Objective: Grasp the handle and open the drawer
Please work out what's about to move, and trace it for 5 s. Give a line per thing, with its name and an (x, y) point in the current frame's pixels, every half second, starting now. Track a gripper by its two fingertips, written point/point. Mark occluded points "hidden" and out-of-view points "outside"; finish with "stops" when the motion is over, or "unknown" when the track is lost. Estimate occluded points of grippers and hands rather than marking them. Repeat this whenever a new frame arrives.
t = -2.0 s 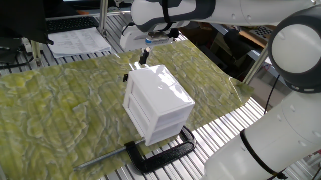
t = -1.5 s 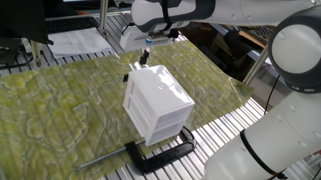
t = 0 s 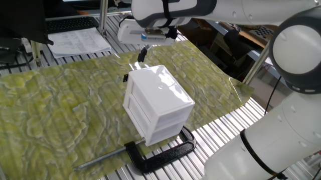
robot gripper: (139, 61)/(141, 62) (141, 60)/(144, 61) (142, 60)/(145, 60) (144, 59)/(146, 59) (147, 54)/(149, 55) (151, 47)/(153, 48) (156, 46)/(159, 46) (157, 45)/(159, 46) (158, 46)/(160, 47) (158, 47)/(161, 48) (159, 48)/(161, 50)

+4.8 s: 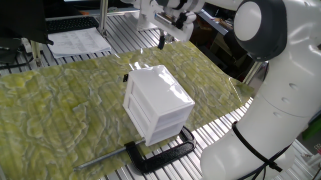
robot gripper: (159, 48)/(161, 49) (159, 49)/(161, 51) (159, 51)/(161, 52) (158, 53)/(160, 54) (158, 54)/(160, 56) (158, 55)/(160, 56) (158, 55)/(160, 56) (158, 55)/(160, 56) (158, 55)/(162, 58) (158, 56)/(165, 61) (158, 56)/(167, 63)

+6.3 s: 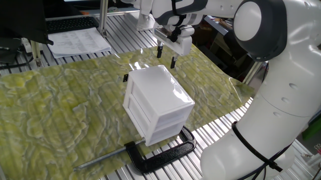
robot gripper: (159, 57)/(172, 68) (158, 59)/(171, 71) (157, 60)/(171, 72) (156, 62)/(169, 74) (154, 62)/(168, 74) (154, 62)/(168, 73) (154, 62)/(168, 73) (153, 62)/(167, 73) (154, 63)/(167, 74) (155, 64)/(165, 72) (158, 66)/(163, 70)

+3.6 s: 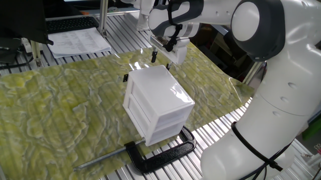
white plastic drawer with black handle: (158, 95) (158, 95) (157, 94) (157, 93) (156, 92) (156, 92) (155, 91) (154, 89) (153, 88) (153, 87) (152, 85)
robot gripper: (153, 62)/(167, 73) (154, 64)/(167, 74) (156, 65)/(165, 72) (158, 66)/(162, 69) (160, 66)/(161, 68) (160, 66)/(161, 68) (160, 66)/(161, 67) (159, 64)/(160, 66) (158, 63)/(159, 64) stops

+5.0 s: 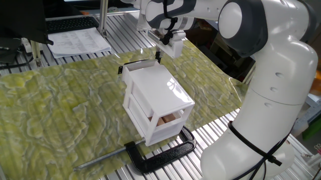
white plastic drawer with black handle: (152, 85) (151, 85) (150, 83) (150, 82) (149, 81) stops
robot gripper: (156, 61)/(158, 62) (156, 60)/(157, 62) (155, 59)/(156, 61) (154, 58)/(156, 60) (154, 57)/(155, 59) stops

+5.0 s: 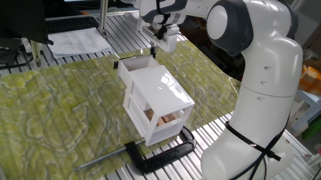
white plastic drawer with black handle: (147, 80) (147, 80) (147, 80) (144, 75) stops
robot gripper: (151, 56)/(153, 57) (151, 56)/(153, 57) (151, 55)/(153, 57) (149, 51)/(150, 53) (148, 51)/(150, 53) (148, 51)/(150, 53) (147, 50)/(150, 54) (147, 50)/(150, 54) (144, 49)/(152, 56) stops

